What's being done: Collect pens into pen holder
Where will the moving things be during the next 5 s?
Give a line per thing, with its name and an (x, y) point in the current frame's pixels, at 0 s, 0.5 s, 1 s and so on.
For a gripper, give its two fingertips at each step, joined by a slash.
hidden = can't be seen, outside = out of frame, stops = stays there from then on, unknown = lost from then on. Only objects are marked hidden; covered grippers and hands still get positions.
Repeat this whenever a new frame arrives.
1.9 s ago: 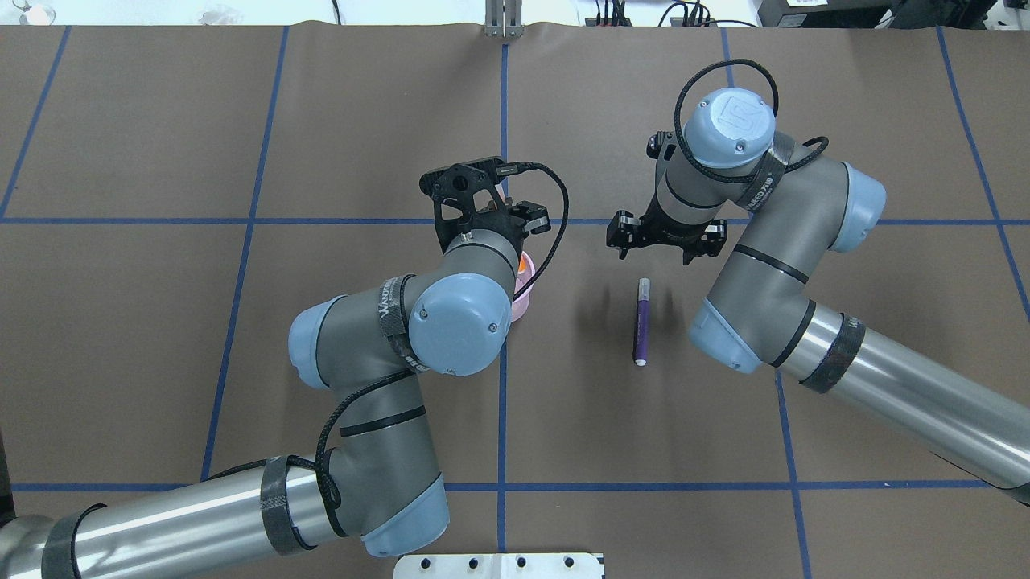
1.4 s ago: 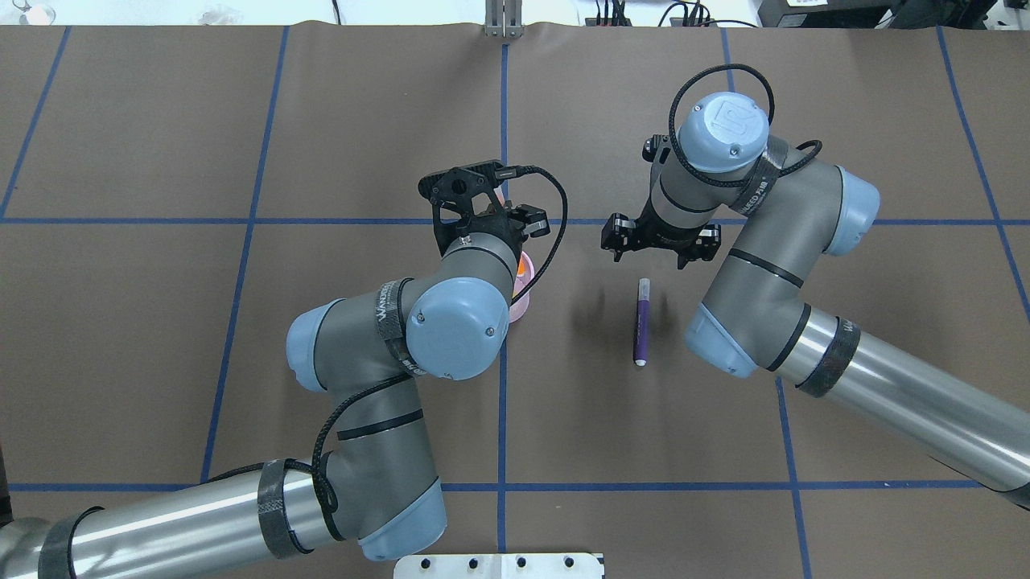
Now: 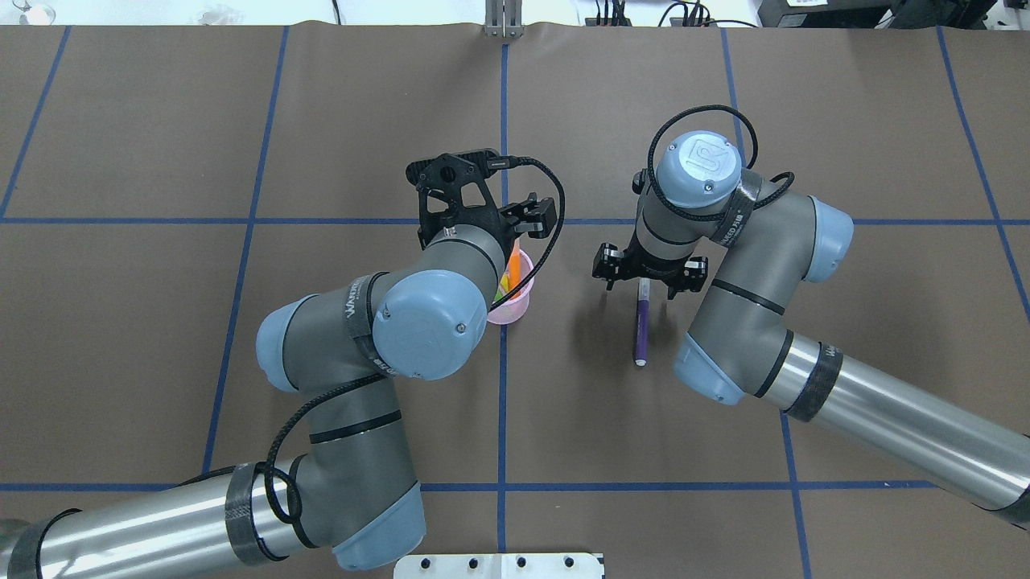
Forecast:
purple pen: (642, 322) (642, 322) (642, 322) (642, 322) (642, 322) (642, 322) (642, 322) (641, 322) (642, 309) (636, 267) (618, 225)
robot's left gripper: (464, 208)/(530, 199) (420, 189)/(487, 184) (388, 171)/(455, 170) (379, 164)/(446, 164) (375, 162)/(442, 162) (375, 163)/(441, 163) (377, 163)/(440, 163) (378, 163)/(439, 163) (377, 162)/(436, 162) (336, 145)/(394, 151) (193, 130)/(256, 143)
robot's right gripper: (609, 287)/(664, 295) (609, 293)/(660, 301) (612, 298)/(657, 305) (618, 300)/(650, 305) (621, 300)/(652, 305) (627, 301)/(655, 306) (632, 303)/(650, 306) (633, 301)/(643, 302) (636, 288)/(646, 290) (638, 241)/(649, 244) (617, 186)/(629, 189)

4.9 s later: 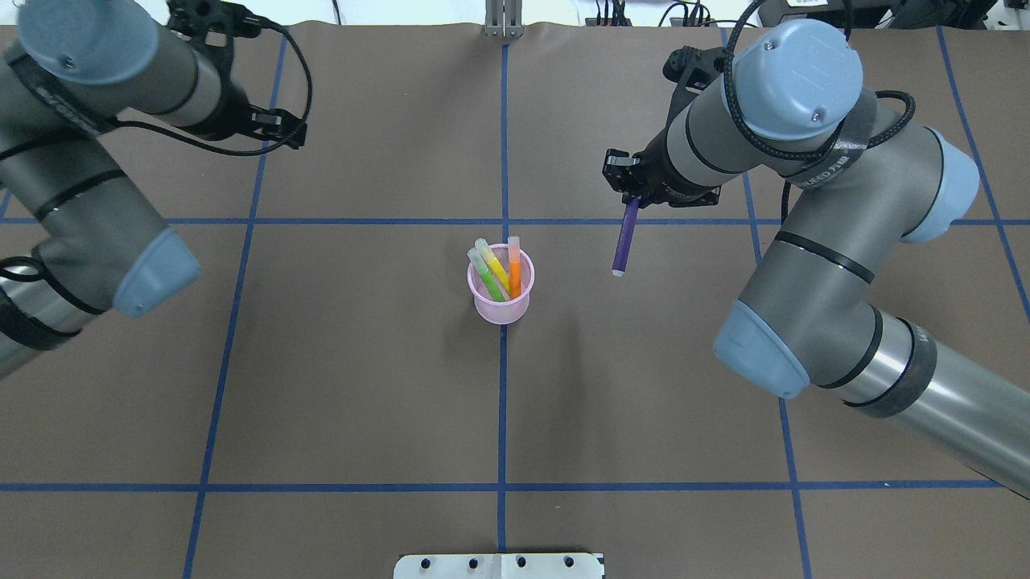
purple pen: (626, 232) (594, 208) (553, 213) (528, 219) hidden hidden hidden hidden hidden (507, 278) (507, 278)
robot's left gripper: (229, 131)/(291, 143) (135, 138)/(198, 152) (123, 139)/(186, 152) (113, 136)/(176, 149) (109, 137)/(172, 149) (107, 140)/(170, 151) (108, 142)/(170, 153) (106, 135)/(168, 147) (48, 98)/(110, 112) outside outside
robot's right gripper: (624, 199)/(636, 202) (593, 168)/(605, 171) (552, 163)/(565, 166) (523, 180)/(535, 181) (510, 204)/(523, 206) (502, 227)/(515, 228) (502, 233)/(514, 234) (484, 236)/(517, 237) (473, 215)/(545, 212) (602, 174)/(675, 162) (809, 148)/(879, 132)

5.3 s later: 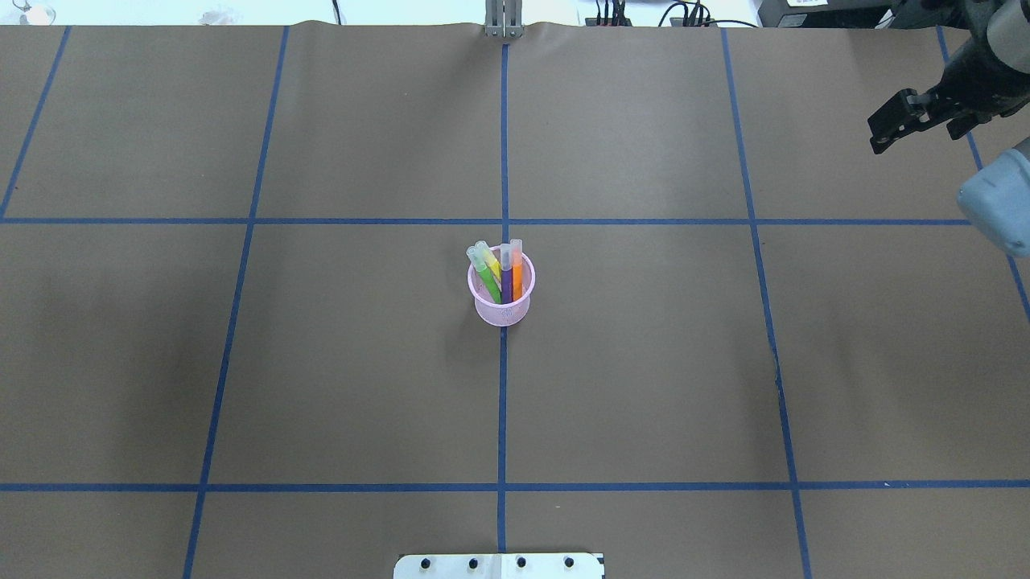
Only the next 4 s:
robot's right gripper: (872, 149)/(942, 135) (956, 184)/(1028, 179) outside outside outside outside outside stops

